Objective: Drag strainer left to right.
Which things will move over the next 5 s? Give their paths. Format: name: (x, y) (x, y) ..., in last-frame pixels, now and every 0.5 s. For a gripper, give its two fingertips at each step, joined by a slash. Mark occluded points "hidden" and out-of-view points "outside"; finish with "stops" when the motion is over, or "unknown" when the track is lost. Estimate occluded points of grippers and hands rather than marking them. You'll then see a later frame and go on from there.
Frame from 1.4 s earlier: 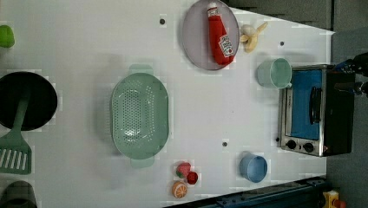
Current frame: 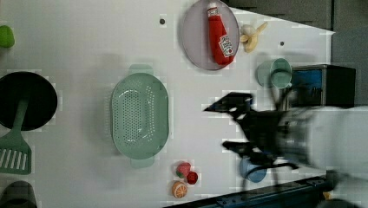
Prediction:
green plastic strainer: (140, 116) (140, 116) (140, 116) (158, 116) (169, 112) (179, 109) (188, 105) (205, 107) (220, 109) (230, 109) (240, 109)
robot gripper: (204, 110)/(222, 144) (164, 111)/(173, 144) (147, 104)/(152, 134) (162, 102)/(162, 128) (172, 99)/(172, 125) (182, 96)/(183, 122) (192, 93)/(193, 119) (209, 94)/(211, 118) (223, 96)/(227, 119) (230, 100)/(236, 122) (237, 103)/(245, 125)

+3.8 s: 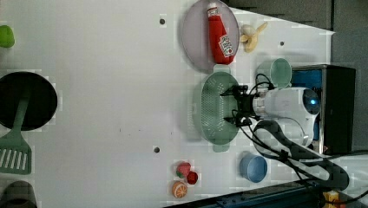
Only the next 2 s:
green plastic strainer: (217, 109) (227, 109) (237, 109) (246, 109) (247, 109)
robot gripper: (220, 95)/(224, 118) (228, 98)/(233, 121) (235, 102)/(242, 124) (242, 106)/(251, 127) (287, 107)/(297, 131)

